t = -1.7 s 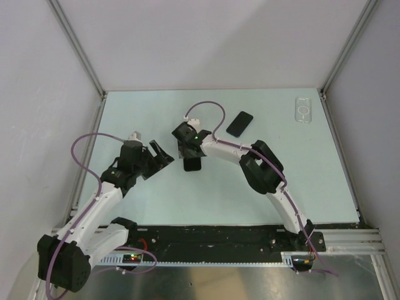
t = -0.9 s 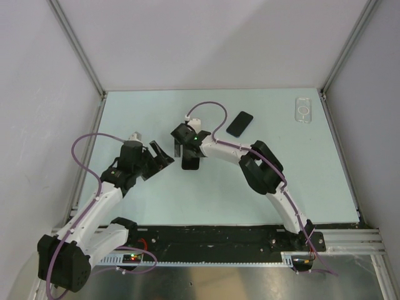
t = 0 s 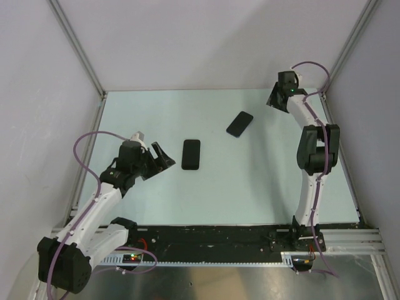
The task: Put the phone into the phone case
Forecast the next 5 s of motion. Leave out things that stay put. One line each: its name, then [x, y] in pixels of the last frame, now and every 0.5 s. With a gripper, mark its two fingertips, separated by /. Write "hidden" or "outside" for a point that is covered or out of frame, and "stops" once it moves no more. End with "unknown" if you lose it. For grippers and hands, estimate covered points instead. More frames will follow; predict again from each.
clear phone case: [303, 110] [303, 110] [304, 110] [285, 133] [259, 160] [244, 171] stops
robot's right gripper: [272, 105]/[282, 109] [292, 110]/[300, 115] [292, 114]/[299, 118] [287, 132]/[287, 132] [250, 173]/[250, 173] [236, 183]/[238, 183] [234, 158]/[251, 163] [233, 126]/[248, 132] [232, 125]/[247, 131] stops

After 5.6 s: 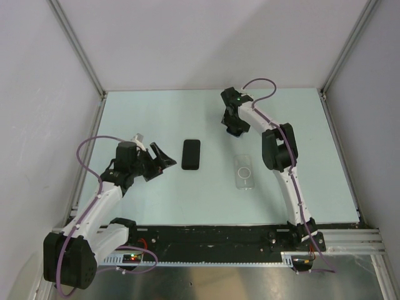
black phone with blue edge: [239, 124] [243, 127] [259, 142] [267, 157] [267, 168] [260, 170] [251, 173] [247, 171] stops
robot's left gripper: [162, 171]/[175, 162] [163, 171]/[175, 162] [164, 173]/[177, 164] [195, 172]/[206, 168] [222, 166]/[232, 165] [224, 169]/[231, 168] [226, 169]/[231, 168] [227, 169]/[231, 168] [226, 168]/[230, 167] [225, 167]/[228, 167] [228, 165]/[230, 164]
robot's right gripper: [231, 126]/[245, 131] [235, 130]/[249, 134] [251, 141]/[265, 145] [258, 158]/[273, 164] [258, 169]/[272, 175] [250, 173]/[265, 177] [243, 179]/[258, 179] [240, 179]/[255, 176] [237, 175]/[256, 172] [253, 154]/[264, 157] [248, 156]/[256, 159]

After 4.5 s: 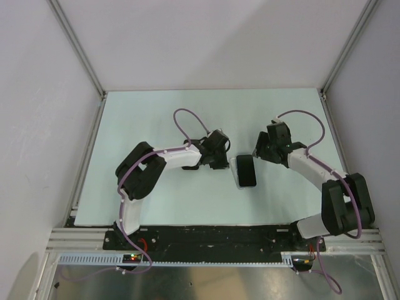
robot's left gripper: [225, 167]/[228, 167] [228, 165]/[230, 165] [229, 164]/[231, 164] [230, 163]/[232, 163] [231, 163]/[232, 163] [231, 163]/[232, 163] [230, 169]/[231, 169] [233, 172]/[233, 172] stops
robot's right gripper: [254, 154]/[265, 157] [248, 156]/[256, 159] [247, 158]/[254, 160] [245, 160]/[252, 161] [243, 161]/[252, 161] [243, 160]/[256, 161] [249, 163]/[258, 164] [251, 170]/[255, 170] [250, 170]/[252, 170] stops

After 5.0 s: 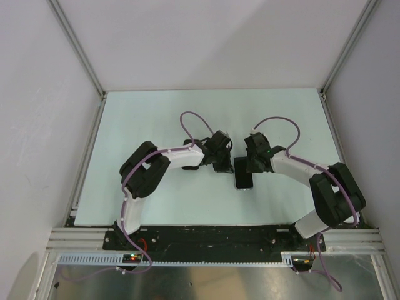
black phone with blue edge: [243, 172] [243, 172] [242, 172] [241, 172] [241, 172] [241, 172] [241, 172] [241, 172] [239, 172] [236, 174] [235, 176]
clear phone case: [243, 173] [243, 173] [242, 173] [241, 173] [241, 173] [241, 173] [241, 173] [241, 173] [239, 173] [236, 175] [235, 177]
robot's right gripper: [249, 170]/[251, 170] [249, 170]/[250, 170] [244, 167]/[250, 168] [249, 168]/[252, 169] [249, 175]/[251, 176] [250, 176]/[250, 176] [250, 177]/[250, 177] [249, 175]/[249, 175] [247, 170]/[247, 170] [243, 173]/[243, 174] [240, 186]/[244, 187]

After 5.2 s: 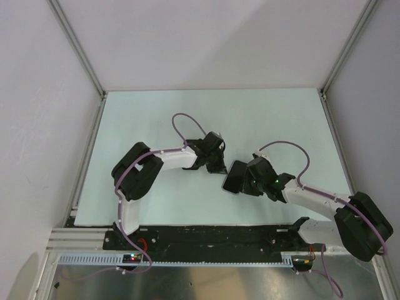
clear phone case: [235, 178] [235, 178] [234, 177] [234, 176] [234, 176] [234, 177] [232, 180] [230, 184] stops
robot's left gripper: [227, 173]/[227, 173] [223, 177]/[223, 177] [223, 177]/[223, 177] [221, 176]/[221, 176] [211, 183]/[211, 183] [218, 192]/[218, 192] [215, 187]/[215, 187] [211, 180]/[211, 180] stops
robot's right gripper: [240, 190]/[243, 191] [239, 191]/[239, 191] [237, 192]/[237, 192] [238, 189]/[239, 189] [252, 153]/[254, 154] [246, 159]/[247, 159] [249, 169]/[249, 169] [253, 184]/[254, 184] [247, 191]/[248, 191] stops

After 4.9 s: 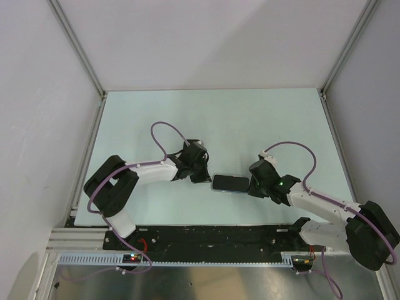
black phone with blue edge: [231, 183] [231, 183] [231, 183] [231, 183] [230, 183] [229, 183] [229, 183] [229, 183] [229, 182] [226, 172] [224, 165]
clear phone case: [230, 184] [230, 184] [230, 184] [230, 184] [230, 184] [229, 184] [229, 184] [229, 184] [229, 182] [226, 172] [224, 165]
robot's left gripper: [210, 180]/[210, 180] [209, 183]/[209, 183] [210, 183]/[210, 183] [210, 183]/[210, 183] [210, 183]/[210, 183] [210, 183]/[210, 183] [210, 183]/[210, 183] [218, 161]/[219, 161] [219, 165]/[220, 165] [214, 169]/[214, 169] [214, 162]/[214, 162]
robot's right gripper: [248, 190]/[250, 191] [247, 191]/[249, 191] [248, 190]/[249, 190] [248, 189]/[249, 189] [248, 189]/[248, 189] [240, 189]/[240, 189] [238, 189]/[238, 189] [249, 194]/[249, 194] [243, 200]/[243, 200] [238, 172]/[238, 172] [234, 157]/[234, 157]

